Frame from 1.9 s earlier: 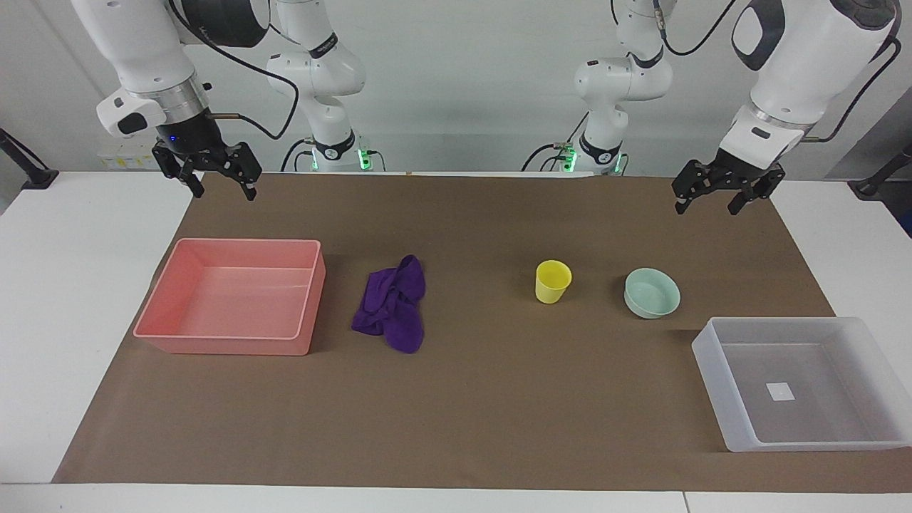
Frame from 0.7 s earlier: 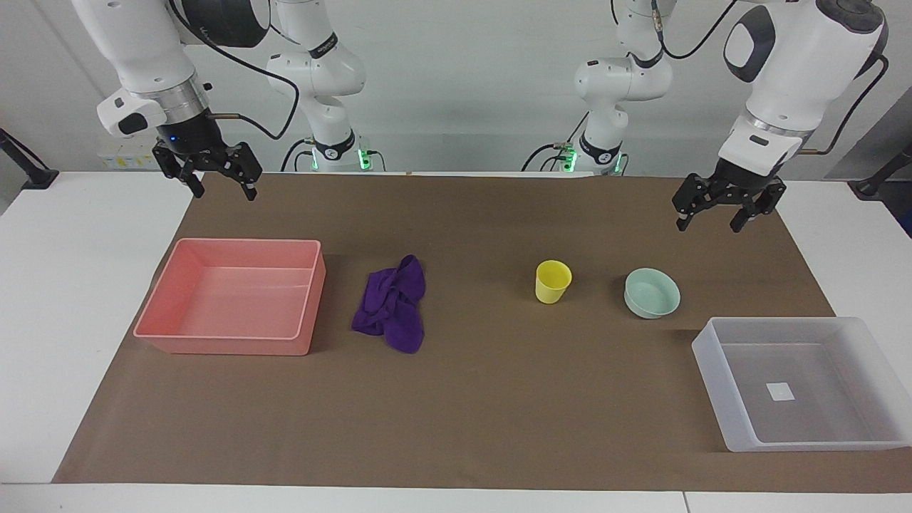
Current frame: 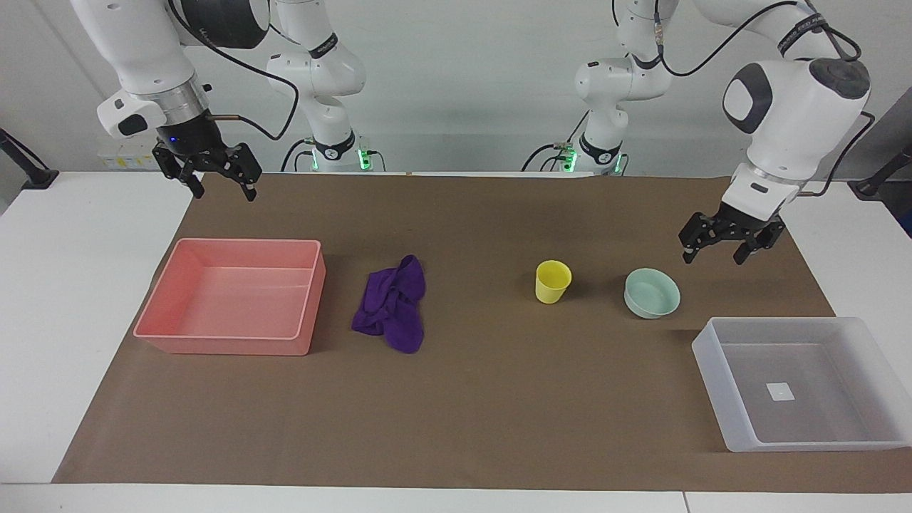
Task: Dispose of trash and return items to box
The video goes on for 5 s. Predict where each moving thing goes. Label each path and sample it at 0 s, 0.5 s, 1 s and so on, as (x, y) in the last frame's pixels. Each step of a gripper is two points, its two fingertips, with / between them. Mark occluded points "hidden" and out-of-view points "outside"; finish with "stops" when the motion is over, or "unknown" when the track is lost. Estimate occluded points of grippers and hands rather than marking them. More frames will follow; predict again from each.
purple cloth: (392, 304) (392, 304) (392, 304) (392, 304) (392, 304) (392, 305) (392, 306) (391, 302) (371, 287) (310, 273) (265, 275)
mint green bowl: (651, 294) (651, 294) (651, 294) (648, 297) (666, 298) (717, 312) (766, 334) (798, 364) (803, 380) (790, 379) (787, 380)
robot's left gripper: (682, 282)/(726, 281) (670, 294)/(710, 293) (661, 303)/(699, 302) (664, 304)/(674, 304) (682, 302)/(684, 302) (741, 308)/(743, 308) (817, 347)/(819, 347) (838, 383)/(840, 383) (836, 381)/(838, 381) (815, 380)/(818, 380) (805, 376)/(845, 376)
robot's right gripper: (203, 195)/(251, 198) (205, 194)/(253, 197) (215, 198)/(263, 200) (282, 245)/(329, 245) (351, 299)/(395, 298) (371, 318)/(411, 316) (377, 316)/(406, 315) (385, 309)/(388, 309) (362, 281)/(366, 281) (283, 267)/(287, 268) (241, 273)/(245, 273)

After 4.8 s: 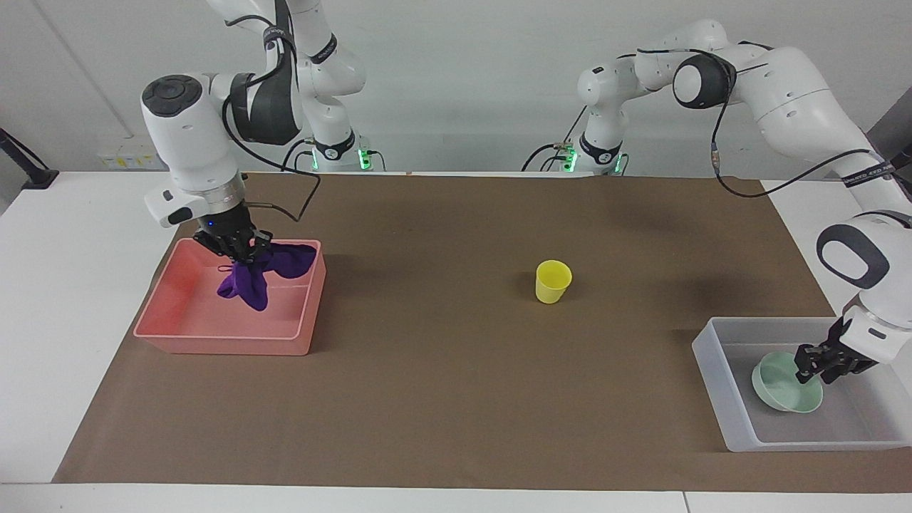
purple cloth: (264, 272) (266, 280) (268, 284) (264, 296) stops
yellow cup: (553, 281) (553, 281) (553, 281) (553, 281) (553, 281) (553, 281) (558, 283) (609, 291) (689, 310) (763, 332) (787, 346)
robot's left gripper: (805, 380)/(828, 380) (807, 359)/(859, 363) (726, 306)/(778, 314) (615, 282)/(661, 289) (566, 282)/(608, 289) (564, 282)/(587, 286) (570, 285)/(572, 285) (618, 291)/(620, 291) (710, 305)/(712, 305) (789, 325)/(791, 325) (832, 357)/(834, 357)
robot's right gripper: (244, 267)/(247, 268) (247, 275)/(251, 276) (252, 280)/(255, 280) (238, 284)/(248, 286) (225, 269)/(268, 274) (218, 219)/(265, 224) (211, 184)/(258, 188) stops

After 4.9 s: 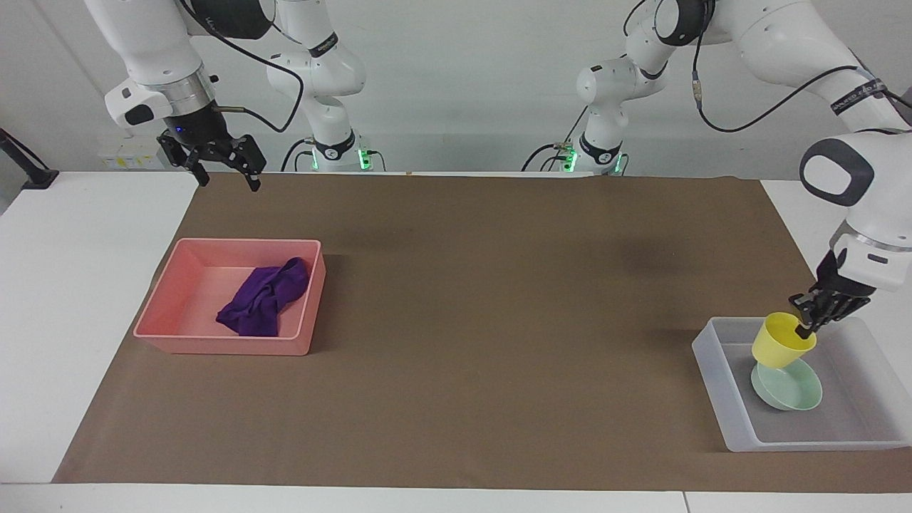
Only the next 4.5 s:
yellow cup: (782, 341) (801, 368) (792, 369) stops
robot's left gripper: (830, 354)/(832, 354) (824, 363)/(826, 363) (813, 364)/(821, 362) (802, 362)/(843, 357) (699, 313)/(749, 320) (647, 239)/(696, 246) (660, 199)/(712, 207) (655, 201)/(705, 209) (667, 202)/(718, 209) (684, 190)/(736, 196)

